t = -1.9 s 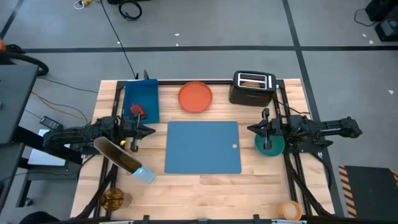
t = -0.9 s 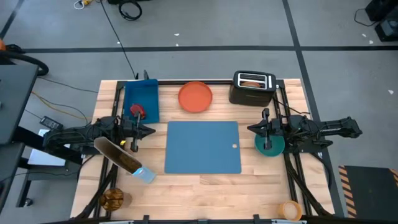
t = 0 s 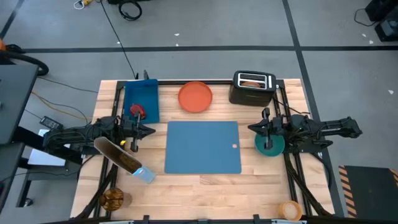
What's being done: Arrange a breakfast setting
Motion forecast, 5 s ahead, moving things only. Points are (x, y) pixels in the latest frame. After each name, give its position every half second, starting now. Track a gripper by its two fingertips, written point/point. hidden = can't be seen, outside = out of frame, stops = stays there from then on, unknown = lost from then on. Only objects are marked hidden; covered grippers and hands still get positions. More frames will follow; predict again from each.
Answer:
teal bowl: (269, 143) (269, 143) (269, 143) (269, 143) (266, 140) (263, 137) (252, 135) (212, 140) (203, 140) stops
robot's right gripper: (248, 127)/(248, 126) (247, 121)/(247, 121) (246, 136)/(246, 136) (258, 150)/(261, 148) (256, 151)/(261, 147) (258, 151)/(259, 150) (245, 146)/(245, 146) (213, 156)/(213, 156) (212, 154)/(211, 154) stops

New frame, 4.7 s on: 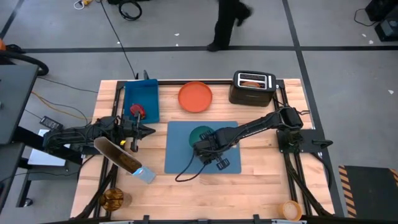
orange plate: (195, 96) (195, 96) (195, 96) (195, 96) (195, 96) (195, 97) (197, 96) (198, 105) (199, 119) (201, 135) (200, 138)
robot's left gripper: (156, 131)/(156, 131) (156, 131)/(156, 131) (156, 131)/(156, 132) (156, 131)/(156, 131) (155, 130)/(155, 130) (152, 131)/(152, 131) (152, 127)/(152, 127) (155, 119)/(155, 127) (178, 126)/(176, 136) (198, 135)/(192, 150) (199, 142)/(195, 151)
robot's right gripper: (211, 154)/(211, 153) (211, 156)/(208, 151) (203, 125)/(202, 120) (203, 110)/(202, 103) (203, 113)/(202, 106) (203, 114)/(203, 110) (203, 109)/(202, 108) (206, 115)/(206, 115) (214, 146)/(214, 146) (216, 153)/(215, 152) (213, 150)/(212, 150)

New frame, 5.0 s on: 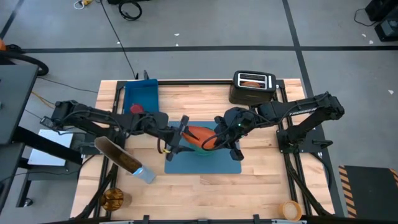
teal bowl: (203, 141) (203, 141) (203, 141) (207, 136) (211, 132) (209, 131) stops
orange plate: (200, 138) (199, 134) (195, 147) (192, 154) (188, 162) (185, 159) stops
robot's left gripper: (199, 142)/(195, 151) (197, 144)/(196, 146) (186, 155)/(185, 157) (182, 165)/(180, 167) (180, 170)/(178, 171) (179, 165)/(177, 167) (175, 167)/(170, 171) (170, 168)/(165, 172) (172, 166)/(167, 171) (184, 130)/(182, 135) (179, 124)/(179, 129)
robot's right gripper: (213, 150)/(212, 150) (212, 149)/(211, 146) (225, 136)/(223, 128) (220, 135)/(220, 126) (218, 135)/(218, 127) (216, 137)/(216, 129) (210, 146)/(210, 138) (210, 152)/(210, 144) (215, 157)/(216, 149) (226, 167)/(228, 159) (229, 164)/(230, 156)

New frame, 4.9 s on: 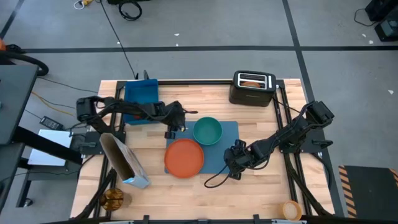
teal bowl: (207, 131) (206, 132) (206, 132) (206, 132) (204, 133) (203, 139) stops
orange plate: (184, 158) (185, 161) (185, 161) (185, 161) (184, 162) (181, 166) stops
robot's left gripper: (180, 122)/(180, 127) (177, 127)/(176, 132) (178, 125)/(176, 130) (186, 117)/(186, 122) (189, 118)/(188, 124) (190, 128)/(189, 133) (186, 129)/(186, 135) (191, 130)/(190, 135) (185, 132)/(185, 138) (190, 145)/(188, 151) (188, 157)/(185, 163)
robot's right gripper: (228, 164)/(229, 157) (233, 161)/(234, 154) (243, 155)/(244, 147) (230, 130)/(231, 123) (220, 128)/(220, 120) (219, 139)/(218, 131) (222, 145)/(221, 137) (222, 145)/(221, 138) (236, 142)/(237, 135) (268, 185)/(269, 175) (290, 205)/(289, 196)

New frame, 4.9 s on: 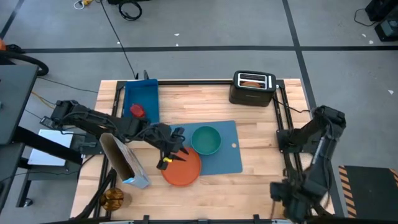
robot's left gripper: (188, 155)/(185, 162) (190, 158)/(187, 164) (190, 158)/(187, 164) (186, 154)/(184, 160) (180, 150)/(177, 156) (178, 150)/(176, 156) (179, 150)/(176, 156) (179, 150)/(176, 156) (179, 150)/(176, 156) (182, 143)/(180, 149) (183, 138)/(180, 145)
robot's right gripper: (286, 201)/(286, 192) (290, 207)/(288, 199) (286, 204)/(286, 204) (270, 186)/(269, 186) (244, 133)/(244, 132) (233, 120)/(233, 120) (231, 119)/(232, 118) (231, 119)/(234, 117) (246, 99)/(249, 92) (253, 88)/(254, 82) (251, 87)/(253, 82)

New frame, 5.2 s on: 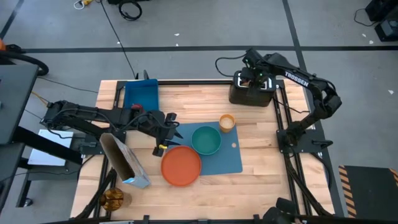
slice of toast: (251, 86) (251, 85) (236, 103) (222, 120) (208, 137) (196, 149) (185, 161) (181, 162) (183, 165) stops
robot's left gripper: (182, 138)/(180, 145) (182, 139)/(180, 145) (182, 137)/(180, 144) (178, 131)/(177, 137) (169, 134)/(167, 140) (166, 153)/(163, 159) (166, 153)/(163, 159) (165, 147)/(162, 153) (166, 136)/(164, 142) stops
robot's right gripper: (251, 86)/(252, 83) (253, 84)/(253, 83) (258, 77)/(258, 77) (238, 95)/(238, 95) (212, 139)/(212, 139) (195, 167)/(195, 167) (184, 163)/(184, 163) (188, 159)/(189, 158) (190, 167)/(190, 167) (188, 170)/(189, 170) (187, 164)/(189, 164)

